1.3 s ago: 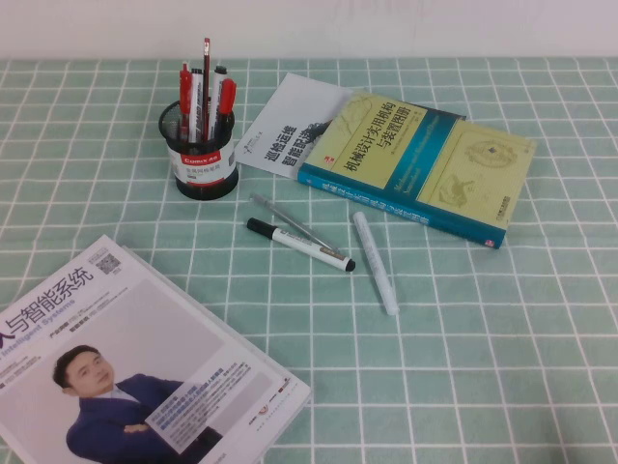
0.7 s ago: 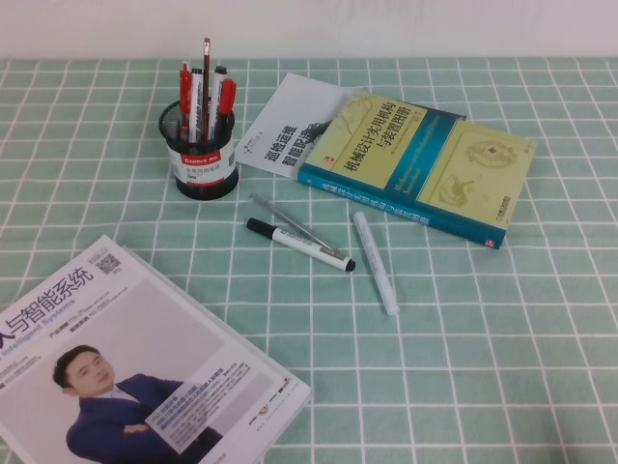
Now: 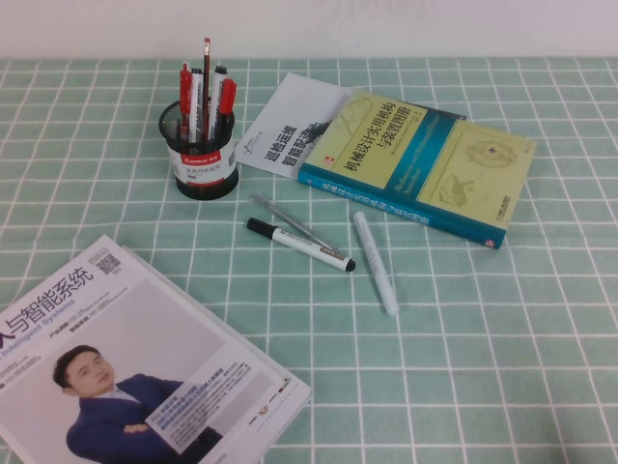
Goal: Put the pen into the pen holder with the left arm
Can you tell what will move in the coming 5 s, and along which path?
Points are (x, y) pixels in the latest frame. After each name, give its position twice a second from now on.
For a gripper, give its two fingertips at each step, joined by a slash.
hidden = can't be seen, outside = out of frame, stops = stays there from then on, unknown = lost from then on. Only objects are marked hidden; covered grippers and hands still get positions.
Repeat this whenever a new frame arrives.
white marker with black cap: (300, 245) (300, 245) (300, 245) (300, 245) (300, 245) (300, 245) (300, 245) (300, 245) (296, 256) (292, 272) (298, 273)
robot's left gripper: outside outside (36, 300)/(36, 300) (181, 245)/(181, 245) (274, 249)/(274, 249) (291, 257)/(291, 257) (297, 234)/(291, 258) (301, 231)/(296, 257) (298, 244)/(293, 268) (290, 266)/(284, 289) (287, 277)/(286, 285)

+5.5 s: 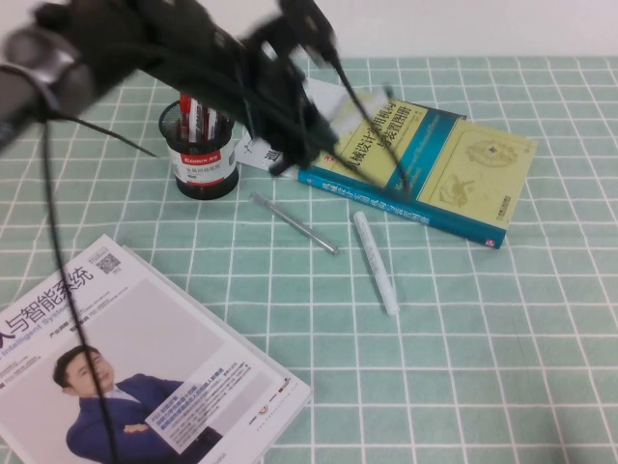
white marker with black cap: (332, 131) (274, 124) (226, 108) (196, 73) (184, 46) (188, 56) (195, 82) (197, 103) (198, 124) (199, 132) (199, 132)
robot's left gripper: (325, 138)/(330, 146) (247, 62)/(257, 66) (231, 137)/(240, 142) (178, 65)/(189, 68) (180, 43)/(191, 44) (186, 60)/(196, 61) (192, 88)/(201, 89) (194, 88)/(204, 89) (184, 86)/(210, 89) outside (23, 190)/(23, 190)

